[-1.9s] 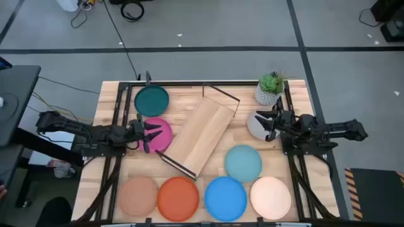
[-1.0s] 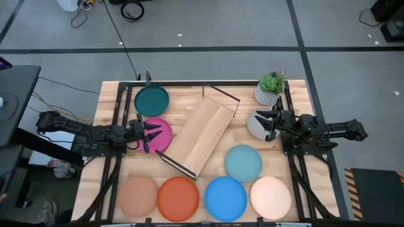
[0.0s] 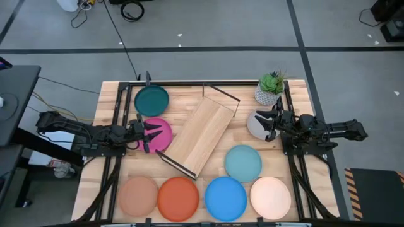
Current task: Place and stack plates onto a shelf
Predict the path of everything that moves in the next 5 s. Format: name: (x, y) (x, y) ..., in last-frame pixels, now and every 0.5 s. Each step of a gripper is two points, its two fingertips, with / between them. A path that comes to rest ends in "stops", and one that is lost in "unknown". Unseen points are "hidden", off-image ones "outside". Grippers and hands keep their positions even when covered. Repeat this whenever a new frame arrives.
grey plate: (263, 125) (263, 125) (263, 125) (263, 125) (263, 125) (264, 125) (264, 124) (265, 124) (265, 124) (259, 126) (243, 126)
robot's left gripper: (162, 126)/(163, 130) (162, 126)/(163, 130) (163, 137)/(163, 141) (161, 148)/(159, 152) (163, 136)/(162, 140) (160, 131)/(160, 135) stops
robot's right gripper: (255, 116)/(256, 112) (255, 116)/(256, 112) (255, 116)/(256, 112) (255, 115)/(256, 111) (255, 115)/(256, 111) (248, 120)/(249, 117) (247, 127)/(249, 123) (250, 133)/(255, 128) (253, 136)/(256, 133) (253, 138)/(254, 138) (236, 150)/(236, 150)

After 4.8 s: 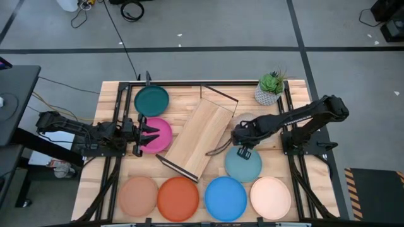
grey plate: (249, 129) (234, 123) (220, 117) (211, 115) (212, 116) (212, 116) (212, 117) (212, 117) (212, 117) (212, 117) hidden
light teal plate: (243, 163) (243, 163) (243, 163) (243, 163) (243, 163) (243, 163) (244, 162) (244, 160) (242, 154) (228, 143) (219, 131)
robot's right gripper: (245, 144)/(245, 144) (223, 152)/(223, 152) (217, 134)/(217, 134) (215, 132)/(215, 131) (218, 134)/(218, 131) (234, 147)/(233, 143) (245, 147)/(245, 142) (248, 144)/(249, 143) (247, 138)/(247, 138) (237, 126)/(237, 126) (222, 108)/(222, 108)

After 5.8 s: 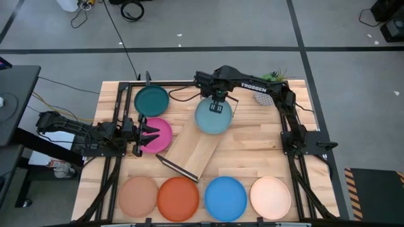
blue plate: (225, 199) (225, 199) (225, 199) (225, 199) (225, 199) (225, 199) (225, 199) (225, 199) (225, 198) (227, 192) (227, 160)
robot's right gripper: (219, 98)/(219, 98) (217, 99)/(218, 96) (214, 111)/(214, 107) (202, 126)/(203, 122) (194, 118)/(194, 115) (199, 118)/(199, 115) (224, 153)/(225, 150) (230, 177)/(232, 171) (231, 179)/(233, 173) (234, 173)/(234, 172) (238, 142)/(238, 142)

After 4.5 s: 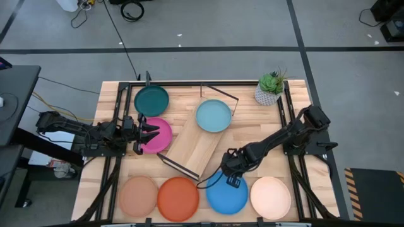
blue plate: (227, 192) (227, 160) (206, 139) (199, 146) (196, 149) stops
cream plate: (271, 198) (271, 198) (271, 198) (271, 198) (271, 198) (269, 199) (267, 200) (264, 202) (250, 177) (228, 139) (214, 118)
robot's right gripper: (234, 173)/(234, 172) (238, 142)/(238, 142) (214, 122)/(214, 122) (201, 129)/(201, 129) (204, 130)/(205, 127) (232, 161)/(232, 158) (254, 185)/(252, 179) (259, 185)/(257, 180) (249, 165)/(249, 165) (226, 116)/(226, 116) (209, 97)/(209, 97)

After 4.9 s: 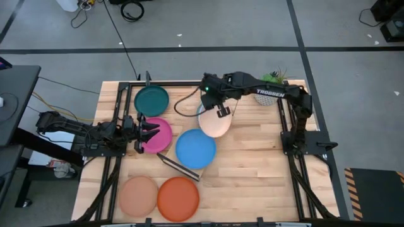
robot's left gripper: (160, 126)/(160, 130) (160, 126)/(160, 130) (160, 126)/(160, 130) (160, 126)/(160, 130) (161, 127)/(161, 131) (161, 127)/(161, 131) (161, 127)/(161, 131) (158, 120)/(158, 124) (159, 102)/(162, 105) (161, 109)/(165, 112) (162, 105)/(167, 110)
robot's right gripper: (210, 100)/(210, 100) (211, 96)/(210, 93) (213, 101)/(212, 97) (226, 116)/(225, 114) (233, 119)/(233, 119) (229, 120)/(229, 120) (233, 139)/(233, 139) (226, 151)/(226, 150) (230, 148)/(230, 148) (232, 159)/(232, 159) (232, 159)/(232, 159)

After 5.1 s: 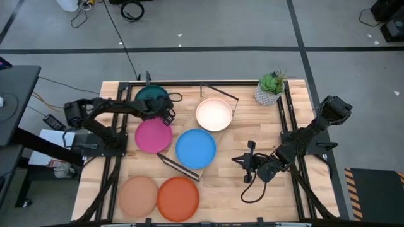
dark green plate: (151, 101) (151, 101) (168, 116) (184, 132) (191, 136) (194, 122) (195, 126) (196, 130) (199, 131) (205, 133) (208, 134)
robot's left gripper: (161, 107)/(166, 111) (162, 111)/(162, 111) (171, 112)/(171, 112) (174, 146)/(174, 146) (177, 149)/(177, 149) (187, 140)/(187, 140) (190, 145)/(190, 145) (190, 147)/(190, 147) (193, 149)/(193, 149) (198, 146)/(196, 150) (189, 136)/(189, 145)
robot's right gripper: (232, 159)/(232, 159) (233, 161)/(233, 161) (233, 161)/(233, 161) (234, 161)/(234, 160) (233, 161)/(233, 161) (233, 161)/(233, 161) (229, 155)/(229, 155) (221, 145)/(222, 141) (214, 141)/(214, 134) (212, 140)/(212, 137) (219, 150)/(218, 148)

